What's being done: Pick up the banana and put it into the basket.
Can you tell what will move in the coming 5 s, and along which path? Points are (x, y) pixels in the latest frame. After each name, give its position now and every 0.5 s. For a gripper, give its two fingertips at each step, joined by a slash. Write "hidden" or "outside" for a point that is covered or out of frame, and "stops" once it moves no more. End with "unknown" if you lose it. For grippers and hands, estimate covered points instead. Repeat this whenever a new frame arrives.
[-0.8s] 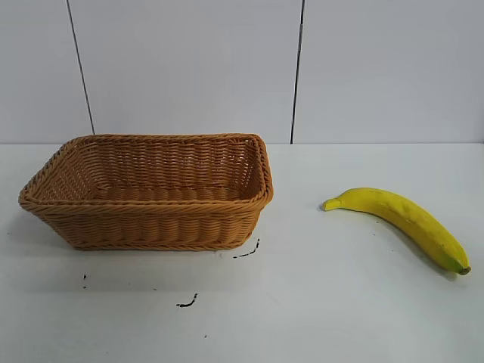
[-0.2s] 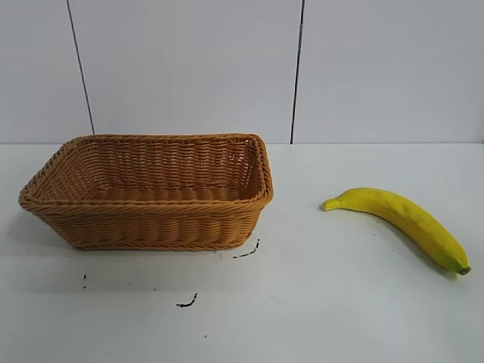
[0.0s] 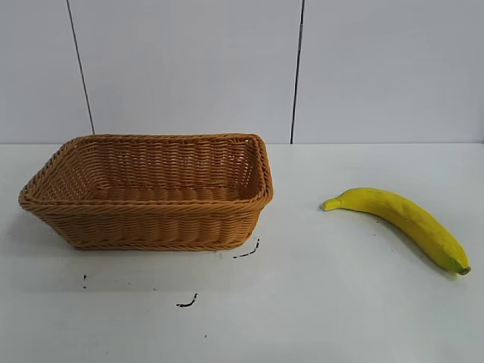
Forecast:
yellow banana: (405, 219) (405, 219) (405, 219) (405, 219) (405, 219) (403, 220) (406, 195) (394, 122) (307, 72) (202, 96) (167, 146)
black robot gripper: outside outside outside (415, 174)/(470, 152) (393, 206)/(448, 184) (388, 233)/(433, 215) (404, 211)/(434, 194) (392, 139)/(422, 122) (309, 90)/(335, 73) (209, 114)/(228, 98) (175, 162)/(190, 147)

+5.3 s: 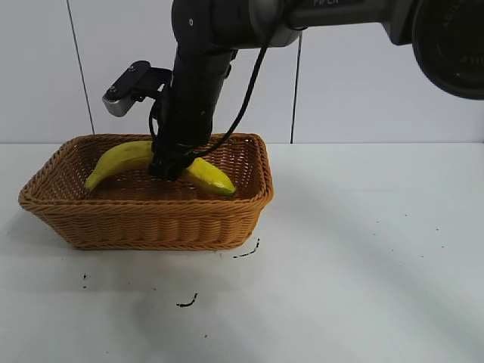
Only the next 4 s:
yellow banana: (161, 164) (156, 184) (154, 189) stops
black robot gripper: (169, 180)/(186, 165) (158, 163)/(196, 132) (194, 118)/(249, 96) (314, 107)/(374, 98) (390, 108)/(452, 103) (423, 122)/(482, 116) outside outside outside

